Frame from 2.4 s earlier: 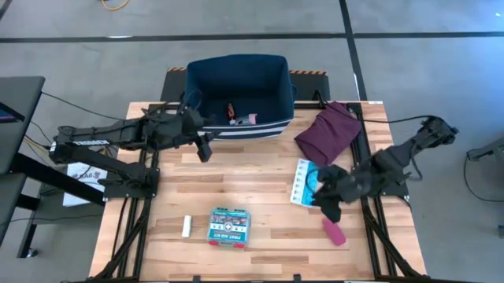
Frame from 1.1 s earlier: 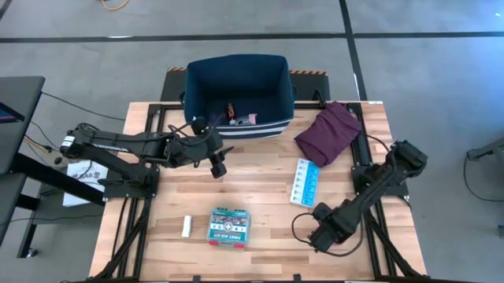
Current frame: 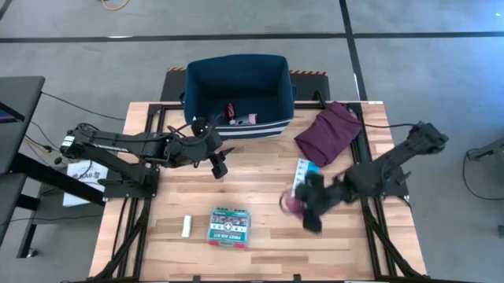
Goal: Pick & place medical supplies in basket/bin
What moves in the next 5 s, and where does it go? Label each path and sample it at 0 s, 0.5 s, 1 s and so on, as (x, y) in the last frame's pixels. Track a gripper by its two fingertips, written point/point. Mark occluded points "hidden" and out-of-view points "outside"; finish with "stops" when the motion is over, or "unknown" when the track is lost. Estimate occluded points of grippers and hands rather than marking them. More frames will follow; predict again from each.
pink case: (295, 207) (278, 171) (262, 134) (248, 105) hidden (254, 107) stops
small white roll: (187, 226) (187, 226) (187, 226) (187, 226) (187, 226) (187, 226) hidden hidden hidden hidden (226, 119)
robot's left gripper: (231, 138)/(235, 147) (228, 131)/(233, 140) (222, 136)/(228, 146) (220, 134)/(226, 144) (221, 137)/(226, 147) (197, 190)/(202, 197) (189, 215)/(195, 221) (183, 224)/(190, 230) (181, 226)/(188, 231) (192, 224)/(194, 226) (217, 149)/(219, 151)
robot's right gripper: (293, 212)/(294, 204) (269, 98)/(272, 90) (248, 95)/(251, 89) (252, 112)/(256, 104) (267, 86)/(272, 74) (306, 99)/(309, 86) (291, 114)/(293, 101) (283, 124)/(284, 111) stops

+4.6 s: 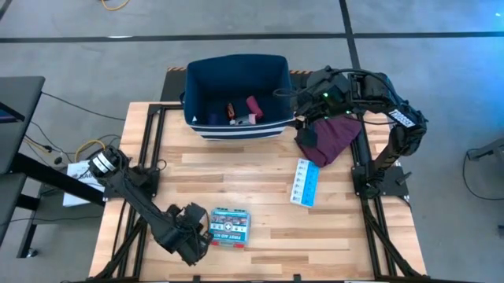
small white roll: hidden (226, 119) (241, 103) hidden (231, 105) stops
robot's left gripper: (197, 221)/(199, 222) (221, 124)/(223, 126) (240, 100)/(242, 102) (242, 100)/(246, 105) (244, 87)/(248, 92) (227, 112)/(232, 120) (228, 153)/(231, 162) (219, 170)/(222, 179) (239, 167)/(242, 176) (283, 183)/(283, 192) (286, 179)/(286, 187)
robot's right gripper: (283, 124)/(284, 112) (283, 124)/(284, 112) (286, 127)/(287, 114) (288, 127)/(289, 115) (292, 129)/(292, 118) (292, 146)/(293, 134) (297, 183)/(302, 173) (321, 182)/(327, 173) (318, 185)/(324, 181) (315, 186)/(321, 183) (308, 182)/(315, 180)

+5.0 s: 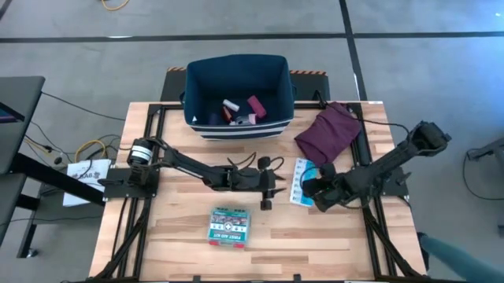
blue and white pill organizer: (304, 182) (283, 179) (279, 180) (276, 181) (275, 184) stops
robot's left gripper: (286, 179)/(286, 187) (277, 172)/(278, 179) (269, 173)/(270, 180) (266, 176)/(268, 183) (262, 181)/(264, 188) (260, 184)/(262, 190) (256, 185)/(258, 192) (257, 184)/(260, 190) (261, 184)/(262, 187) stops
robot's right gripper: (308, 182)/(315, 180) (287, 178)/(293, 175) (284, 180)/(291, 177) (280, 179)/(286, 176) (279, 182)/(286, 179) (279, 185)/(285, 181) (278, 185)/(284, 181) (278, 186)/(284, 181) (277, 187)/(284, 183) (273, 184)/(279, 181) (264, 188)/(269, 186)

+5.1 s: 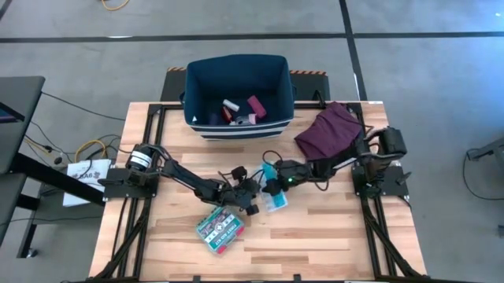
blue and white pill organizer: (272, 187) (271, 187) (261, 159) (255, 89) (244, 95) (241, 106) stops
robot's left gripper: (261, 186)/(262, 186) (256, 186)/(256, 186) (227, 164)/(227, 165) (216, 153)/(216, 153) (209, 146)/(212, 154) (208, 145)/(212, 154) (210, 156)/(213, 164) (223, 196)/(225, 204) (236, 222)/(239, 230) (235, 244)/(238, 251) (229, 234)/(232, 241)
robot's right gripper: (262, 191)/(268, 188) (263, 191)/(266, 188) (254, 166)/(255, 161) (248, 93)/(252, 88) (237, 102)/(241, 98) (236, 109)/(242, 103) (240, 98)/(246, 90) (254, 104)/(258, 93) (257, 126)/(258, 114) (261, 136)/(264, 124) (261, 142)/(264, 131)

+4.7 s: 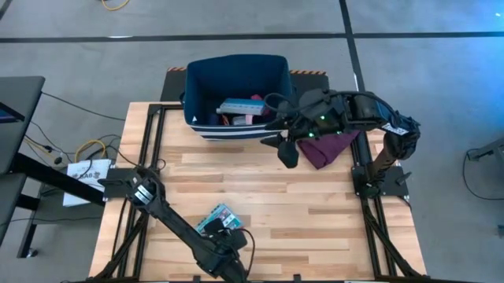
robot's left gripper: (229, 238)/(233, 245) (231, 236)/(234, 243) (232, 237)/(235, 244) (233, 237)/(236, 244) (232, 237)/(235, 244) (223, 239)/(226, 246) stops
robot's right gripper: (261, 141)/(264, 129) (261, 143)/(264, 131) (268, 152)/(270, 140) (281, 156)/(284, 145) stops

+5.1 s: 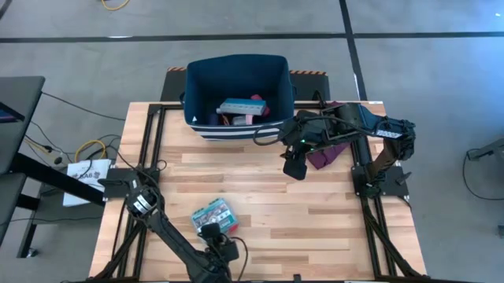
first aid kit: (215, 221) (216, 217) (218, 213) (222, 198) (230, 156) (232, 134) (234, 112) (234, 94) (221, 95) stops
robot's left gripper: (222, 237)/(224, 244) (222, 233)/(224, 240) (216, 230)/(218, 235) (226, 223)/(226, 224) (230, 161)/(230, 161) (234, 97)/(234, 97) (247, 96)/(247, 97) (245, 93)/(248, 96) (234, 89)/(237, 94) (198, 102)/(201, 108) (174, 146)/(177, 151)
robot's right gripper: (281, 156)/(284, 146) (281, 157)/(284, 146) (281, 157)/(284, 147) (281, 157)/(284, 147) (283, 163)/(285, 152) (284, 162)/(285, 150) (287, 160)/(287, 149) (286, 160)/(287, 148) (286, 160)/(287, 149) (291, 158)/(292, 147) (315, 166)/(316, 155)

